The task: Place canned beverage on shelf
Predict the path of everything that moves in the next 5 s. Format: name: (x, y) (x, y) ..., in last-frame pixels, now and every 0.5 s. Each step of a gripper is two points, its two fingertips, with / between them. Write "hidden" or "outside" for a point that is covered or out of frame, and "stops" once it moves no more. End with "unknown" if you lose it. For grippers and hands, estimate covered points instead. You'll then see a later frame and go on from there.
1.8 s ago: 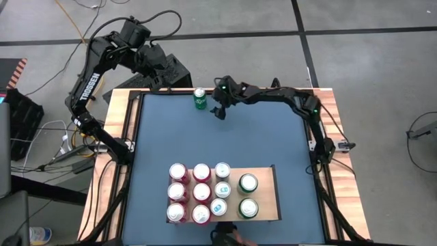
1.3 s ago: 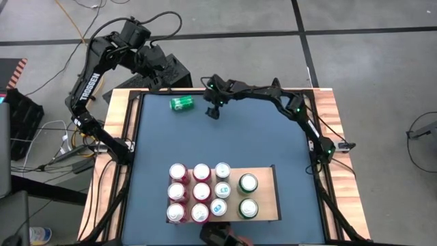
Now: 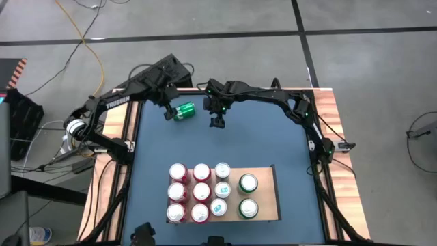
green soda can: (184, 111) (183, 110) (182, 109) (182, 111) (190, 105) (197, 99) (204, 94) (208, 97) (211, 100) (215, 103) (216, 104)
robot's left gripper: (172, 98)/(178, 111) (173, 107)/(178, 120) (176, 106)/(182, 118) (175, 110)/(181, 119) (174, 103)/(178, 114) (179, 82)/(180, 97) (197, 84)/(190, 95) (203, 87)/(195, 97) (207, 88)/(199, 97) (213, 91)/(204, 99) (214, 93)/(205, 101)
robot's right gripper: (210, 125)/(210, 114) (211, 126)/(212, 116) (212, 132)/(212, 121) (211, 128)/(212, 117) (219, 111)/(218, 97) (224, 93)/(224, 77) (219, 105)/(218, 89) (219, 100)/(218, 84) (215, 107)/(213, 93) (213, 111)/(211, 97) (213, 113)/(210, 101)

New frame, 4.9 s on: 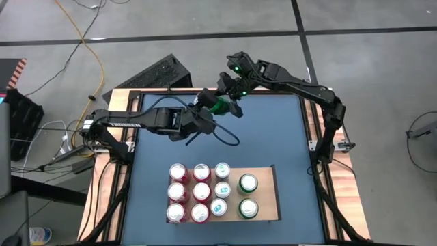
green soda can: (216, 104) (214, 103) (210, 94) (235, 96) (261, 99) (267, 119) (267, 142) (263, 155) (257, 160) (252, 161) (249, 160)
robot's left gripper: (214, 93)/(205, 101) (214, 94)/(204, 104) (213, 93)/(204, 104) (188, 74)/(192, 89) (165, 59)/(185, 76) (166, 57)/(187, 74) (173, 64)/(193, 84) (175, 69)/(194, 89) (175, 70)/(195, 90) stops
robot's right gripper: (213, 114)/(210, 102) (212, 110)/(209, 98) (213, 101)/(211, 89) (231, 84)/(229, 74) (262, 104)/(262, 91) (262, 129)/(264, 116) (265, 154)/(264, 140) (263, 164)/(257, 151) (258, 167)/(251, 154) (256, 170)/(247, 158) (253, 169)/(244, 158)

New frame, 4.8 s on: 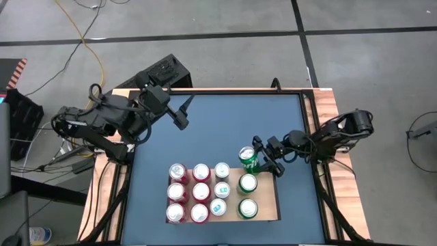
green soda can: (249, 161) (249, 160) (249, 162) (251, 165) (250, 162) (252, 167) (252, 167) (261, 175) (255, 169) stops
robot's left gripper: (176, 71)/(195, 91) (177, 73)/(195, 93) (177, 76)/(195, 95) (183, 79)/(199, 99) (183, 79)/(199, 99) (182, 78)/(198, 98) stops
robot's right gripper: (253, 169)/(245, 158) (251, 168)/(244, 156) (251, 173)/(243, 159) (251, 174)/(243, 160) (254, 171)/(247, 156) (253, 177)/(245, 161) (253, 178)/(245, 162) (264, 184)/(255, 169) (260, 177)/(252, 162) (261, 176)/(254, 158) (268, 166)/(265, 150)

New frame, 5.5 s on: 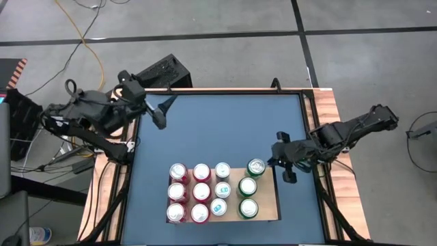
green soda can: (255, 169) (251, 171) (245, 171) (242, 172) stops
robot's left gripper: (161, 73)/(178, 92) (161, 76)/(178, 96) (161, 79)/(178, 98) (161, 80)/(178, 98) (161, 82)/(176, 102) (161, 87)/(176, 106) (161, 88)/(176, 107) (159, 89)/(174, 108) (161, 91)/(175, 109) (164, 94)/(179, 112) (164, 95)/(179, 112)
robot's right gripper: (268, 164)/(268, 163) (258, 165)/(258, 165) (251, 165)/(251, 165) (249, 163)/(249, 163) (258, 165)/(258, 165) (252, 165)/(252, 165) (246, 157)/(246, 157) (252, 165)/(252, 165) (248, 155)/(248, 155) (254, 163)/(254, 163) (253, 172)/(252, 159)

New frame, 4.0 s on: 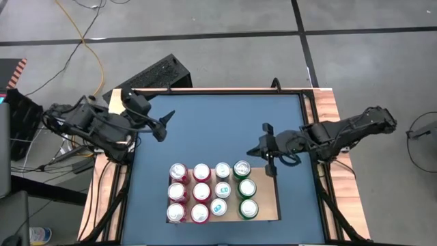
robot's left gripper: (161, 91)/(175, 109) (164, 94)/(179, 112) (164, 95)/(179, 112) (165, 96)/(179, 113) (169, 100)/(183, 118) (185, 104)/(194, 124) (224, 114)/(224, 134) (234, 141)/(229, 157) (234, 148)/(225, 162) (239, 149)/(231, 162) (237, 142)/(231, 155)
robot's right gripper: (248, 155)/(248, 155) (254, 163)/(254, 163) (253, 172)/(252, 159) (249, 177)/(248, 163) (250, 170)/(247, 156) (255, 168)/(251, 154) (256, 168)/(252, 153) (255, 174)/(252, 158) (251, 168)/(249, 153) (251, 168)/(249, 152) (251, 164)/(250, 149)

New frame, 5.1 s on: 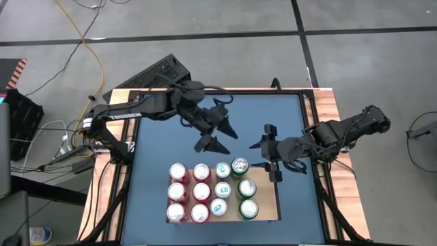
robot's left gripper: (237, 139)/(230, 153) (228, 117)/(223, 135) (210, 108)/(208, 129) (204, 103)/(209, 122) (202, 109)/(207, 128) stops
robot's right gripper: (251, 165)/(250, 149) (251, 163)/(250, 148) (246, 166)/(245, 152) (247, 162)/(245, 146) (237, 176)/(233, 162) (239, 170)/(236, 154) (234, 172)/(231, 156) (237, 172)/(234, 157) (243, 169)/(239, 154) (241, 167)/(237, 151) (264, 183)/(263, 170)

